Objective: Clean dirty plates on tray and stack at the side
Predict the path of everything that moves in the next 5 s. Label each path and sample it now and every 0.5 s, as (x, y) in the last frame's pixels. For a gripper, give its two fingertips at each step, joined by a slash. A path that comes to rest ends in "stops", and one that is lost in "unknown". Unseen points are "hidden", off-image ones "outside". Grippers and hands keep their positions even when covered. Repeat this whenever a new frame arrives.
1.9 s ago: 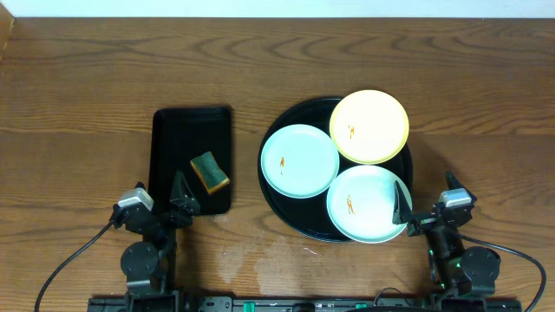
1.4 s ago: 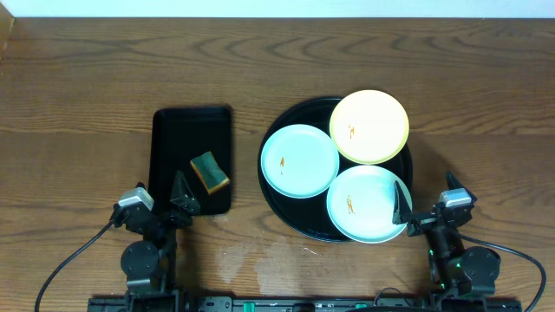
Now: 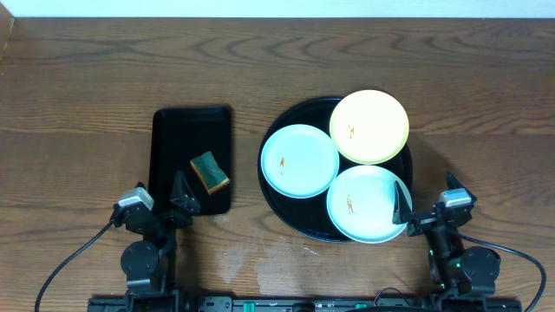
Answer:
robot's left gripper: (143, 184)/(179, 173) (142, 184)/(179, 173) (144, 183)/(181, 173) (161, 170)/(197, 170) (151, 148)/(188, 137) (165, 158)/(199, 141) (199, 168)/(210, 162) (205, 172)/(210, 170) (193, 170)/(213, 165) (203, 164)/(211, 162) (208, 171)/(209, 171)
robot's right gripper: (396, 182)/(443, 173) (396, 182)/(443, 173) (396, 182)/(443, 173) (392, 181)/(439, 167) (397, 163)/(442, 148) (380, 123)/(414, 125) (346, 142)/(374, 138) (338, 147)/(369, 141) (342, 146)/(367, 143) (331, 150)/(354, 147) (331, 150)/(354, 147)

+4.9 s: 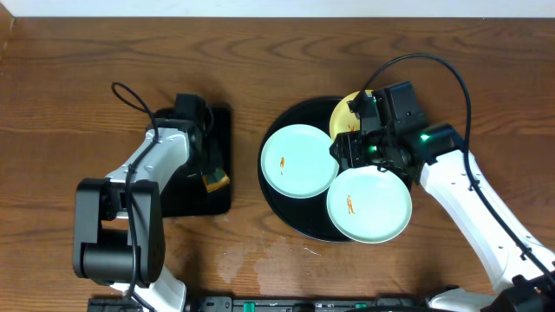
green and yellow sponge: (211, 172) (212, 176) (213, 177) (210, 173) (210, 173) (208, 171) (219, 153) (265, 148) (291, 158) (296, 163) (288, 153)
robot's left gripper: (208, 169)/(210, 168) (198, 173)/(218, 169) (211, 178)/(217, 176) (205, 171)/(213, 170) (201, 171)/(216, 168) (207, 174)/(209, 173) (216, 150)/(218, 150) (267, 145)/(269, 145) (297, 159)/(298, 159) (296, 162)/(298, 161) (269, 151)/(271, 151)
robot's right gripper: (331, 150)/(354, 147) (331, 150)/(354, 147) (330, 149)/(354, 146) (330, 149)/(354, 146) (330, 149)/(355, 146) (328, 152)/(351, 150) (327, 160)/(343, 160) (333, 161)/(333, 161) stops

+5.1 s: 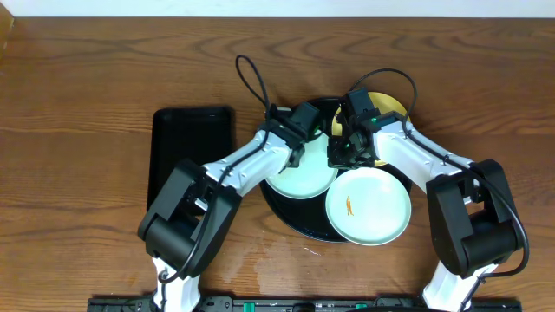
green and yellow sponge: (287, 151) (273, 135) (217, 159) (195, 174) stops
light blue plate: (300, 162) (300, 161) (301, 161) (310, 149) (315, 142) (311, 134) (306, 134) (307, 133) (316, 132) (329, 131) (359, 120)
robot's left gripper: (268, 150)/(270, 151) (249, 133)/(251, 133) (188, 146)/(190, 145) (177, 169)/(208, 159) stops
robot's right gripper: (336, 162)/(336, 162) (336, 162)/(336, 162) (335, 161)/(335, 161) (345, 139)/(345, 139) (346, 123)/(346, 123) (339, 114)/(339, 114) (324, 113)/(324, 113) (325, 113)/(325, 113) (325, 112)/(325, 112) (328, 112)/(328, 112) (396, 113)/(396, 113)

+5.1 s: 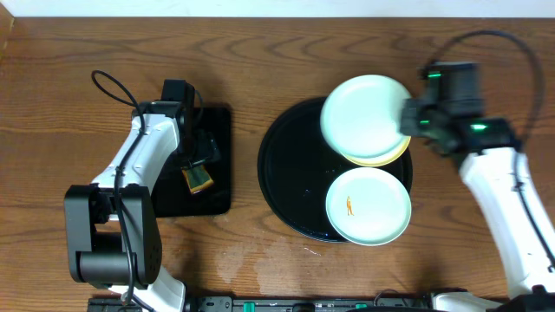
light blue plate: (367, 117) (455, 127) (490, 154) (485, 158) stops
yellow plate: (371, 129) (371, 129) (371, 129) (371, 129) (371, 129) (370, 129) (363, 131) (346, 137) stops
robot's left gripper: (176, 170)/(210, 159) (176, 170)/(210, 159) (176, 170)/(210, 159) (176, 170)/(210, 159) (176, 170)/(210, 159) (176, 170)/(210, 159) (176, 170)/(210, 159) (176, 170)/(211, 158) (186, 173)/(218, 160) (181, 165)/(213, 154) (195, 177)/(208, 172)
robot's right gripper: (415, 113)/(415, 113) (509, 149)/(509, 149) (523, 180)/(524, 180) (509, 158)/(519, 168) (404, 133)/(420, 136) (403, 126)/(409, 127) (400, 140)/(400, 140) (380, 136)/(389, 138) (376, 135)/(385, 135) (380, 136)/(380, 136) (380, 136)/(380, 136)

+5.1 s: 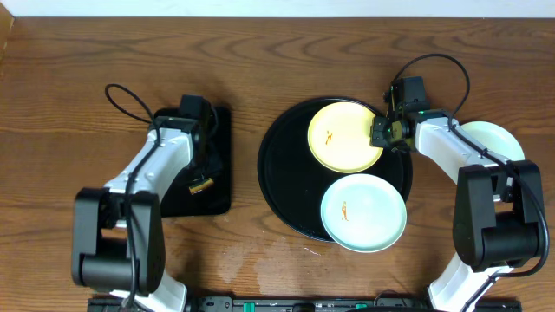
green and yellow sponge: (196, 174) (197, 175) (199, 175) (204, 168) (216, 150) (309, 129) (344, 127) (338, 132) (325, 133) (305, 129) (233, 135)
yellow plate: (346, 137) (346, 137) (346, 137) (346, 137) (346, 137) (345, 136) (344, 137) (344, 138) (339, 139) (332, 140) (331, 140)
robot's left gripper: (196, 178)/(208, 173) (201, 180)/(204, 179) (186, 174)/(203, 168) (199, 178)/(201, 178) (211, 145)/(214, 145) (310, 127)/(312, 127) (347, 125)/(348, 125) (336, 134)/(338, 134) (306, 130)/(308, 130) (281, 121)/(283, 121) (215, 127)/(217, 127)
robot's right gripper: (380, 136)/(380, 136) (380, 137)/(380, 137) (380, 137)/(380, 137) (380, 137)/(380, 137) (380, 137)/(380, 137) (379, 138)/(379, 138) (377, 139)/(377, 139) (377, 140)/(377, 140) (373, 140)/(373, 140) (367, 143)/(367, 143) (367, 143)/(367, 143)

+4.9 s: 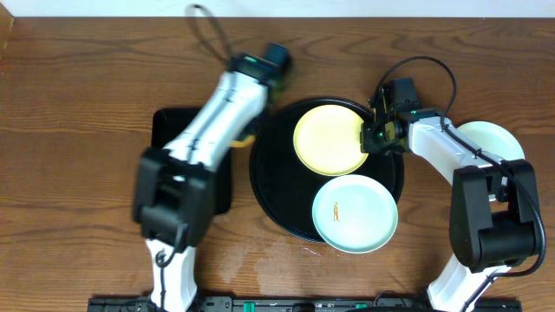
green and yellow sponge: (243, 130) (194, 154) (200, 155) stops
yellow plate: (331, 140) (331, 140) (333, 140) (335, 139) (338, 129) (337, 114) (340, 112) (341, 113) (342, 112) (352, 116) (423, 123)
robot's left gripper: (235, 128)/(238, 128) (190, 154)/(192, 154) (176, 161)/(205, 153) stops
robot's right gripper: (367, 143)/(367, 143) (367, 143)/(367, 143) (362, 141)/(373, 142) (368, 140)/(368, 140) (377, 117)/(377, 117) (364, 102)/(364, 102) (358, 99)/(358, 99) (358, 99)/(358, 99) (359, 98)/(359, 98) (374, 109)/(374, 109) (456, 124)/(456, 124)

